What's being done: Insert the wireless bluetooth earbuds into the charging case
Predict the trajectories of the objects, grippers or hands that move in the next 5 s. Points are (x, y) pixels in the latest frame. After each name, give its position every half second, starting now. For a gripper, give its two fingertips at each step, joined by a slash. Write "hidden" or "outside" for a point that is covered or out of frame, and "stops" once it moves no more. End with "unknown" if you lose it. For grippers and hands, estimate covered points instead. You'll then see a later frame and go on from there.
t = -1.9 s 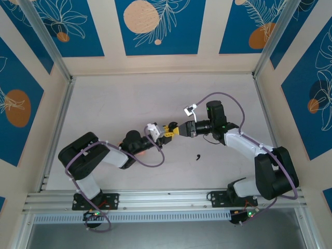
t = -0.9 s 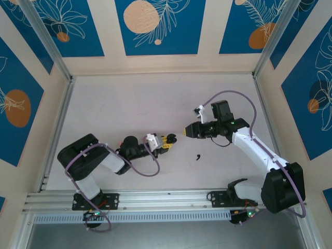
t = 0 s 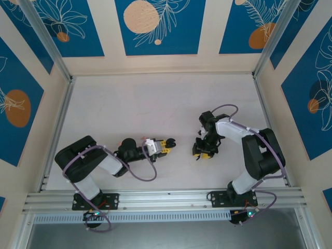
black charging case: (171, 143) (170, 143) (170, 143) (169, 143) (169, 144) (169, 144) (170, 144) (170, 140) (170, 138) (171, 136) (171, 134)
robot's left gripper: (170, 145)/(171, 148) (169, 145)/(170, 148) (169, 145)/(170, 148) (169, 145)/(170, 148) (169, 145)/(170, 148) (169, 145)/(170, 148) (169, 146)/(170, 149) (170, 142)/(171, 145) (171, 140)/(172, 143) (171, 138)/(172, 140) (171, 136)/(172, 138)
robot's right gripper: (196, 156)/(203, 157) (191, 154)/(198, 154) (194, 153)/(202, 153) (193, 156)/(200, 155) (194, 156)/(199, 155) (194, 155)/(198, 155) (186, 142)/(189, 142) (178, 135)/(180, 134) (173, 133)/(175, 132) stops

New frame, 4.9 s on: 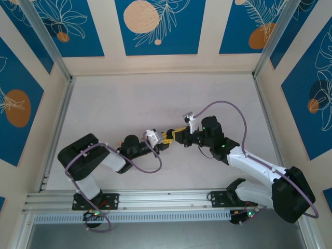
robot's right gripper: (173, 133)/(175, 132) (172, 134)/(174, 132) (170, 136)/(174, 133) (171, 134)/(177, 128) (174, 139)/(180, 135) (172, 139)/(177, 136) (174, 137)/(178, 135) (175, 135)/(180, 134) (178, 133)/(183, 131) (174, 133)/(176, 132) (169, 136)/(171, 135)

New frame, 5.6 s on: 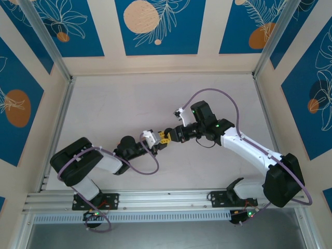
black charging case: (169, 133) (171, 136) (173, 139) (173, 139) (173, 139) (173, 140) (174, 140) (174, 139) (176, 136) (178, 131) (181, 127)
robot's left gripper: (169, 135)/(170, 138) (171, 139)/(172, 141) (173, 141)/(173, 143) (173, 140)/(173, 143) (173, 139)/(173, 142) (173, 140)/(173, 143) (174, 140)/(174, 143) (174, 140)/(175, 143) (174, 139)/(175, 143) (164, 132)/(171, 148) (156, 131)/(168, 146)
robot's right gripper: (168, 136)/(170, 136) (179, 128)/(183, 125) (179, 130)/(180, 126) (175, 134)/(175, 131) (176, 136)/(175, 133) (182, 136)/(183, 128) (182, 141)/(182, 131) (178, 143)/(176, 135) (176, 141)/(175, 138) (180, 137)/(180, 135) (182, 129)/(183, 127)

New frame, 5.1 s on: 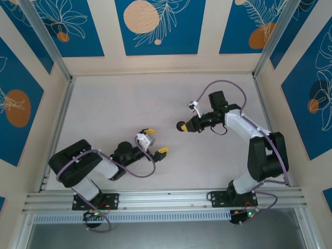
black charging case: (181, 126) (186, 127) (192, 128) (195, 131) stops
robot's left gripper: (156, 132)/(168, 147) (149, 131)/(163, 143) (146, 131)/(160, 142) (143, 128)/(159, 138) (143, 129)/(159, 138) (140, 130)/(156, 136) (136, 137)/(152, 139) (130, 147)/(146, 148) (132, 147)/(147, 149) (131, 150)/(145, 152) (134, 151)/(144, 152)
robot's right gripper: (183, 128)/(184, 127) (190, 127)/(191, 127) (193, 128)/(195, 129) (195, 131)/(197, 131) (197, 131)/(202, 132) (195, 122)/(201, 122) (181, 125)/(187, 125) (176, 126)/(183, 126) stops

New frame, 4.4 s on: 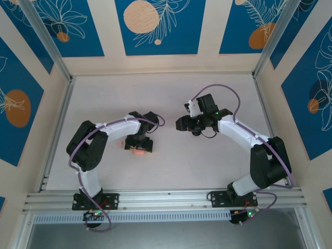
pink charging case: (139, 150) (139, 150) (139, 150) hidden (158, 146) (159, 146) (159, 145) (161, 141) (163, 136) (166, 139) (163, 147)
robot's left gripper: (132, 149)/(146, 151) (134, 151)/(145, 152) (137, 143)/(147, 145) (150, 142)/(156, 148) (156, 142)/(160, 151) (158, 141)/(161, 150) (158, 140)/(161, 150) (157, 137)/(161, 150) (154, 132)/(161, 149) (152, 133)/(155, 147) (154, 141)/(153, 155)
robot's right gripper: (176, 127)/(183, 127) (177, 127)/(183, 127) (184, 124)/(189, 125) (184, 127)/(187, 129) (172, 139)/(175, 141) (163, 143)/(166, 145) (160, 145)/(162, 146) (159, 145)/(161, 146) (165, 139)/(167, 138) (170, 142)/(171, 140) (168, 151)/(167, 148)

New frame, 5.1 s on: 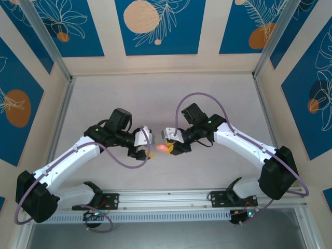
pink charging case: (162, 148) (161, 150) (160, 149) (164, 144) (165, 140) (166, 141) (166, 143) (164, 143) (164, 141) (163, 138) (162, 136)
robot's left gripper: (155, 142)/(154, 155) (158, 148)/(156, 156) (158, 148)/(158, 151) (162, 144)/(162, 146) (164, 140)/(164, 143) (163, 140)/(164, 148) (162, 141)/(163, 149) (163, 143)/(163, 148) (163, 143)/(163, 146) (162, 144)/(163, 146) (157, 136)/(158, 138)
robot's right gripper: (167, 152)/(166, 148) (164, 153)/(163, 149) (166, 152)/(164, 146) (174, 150)/(173, 136) (170, 145)/(168, 137) (169, 141)/(168, 138) (168, 145)/(167, 141) (167, 145)/(166, 141) (167, 144)/(165, 136) (169, 134)/(169, 126) (169, 130)/(170, 122)

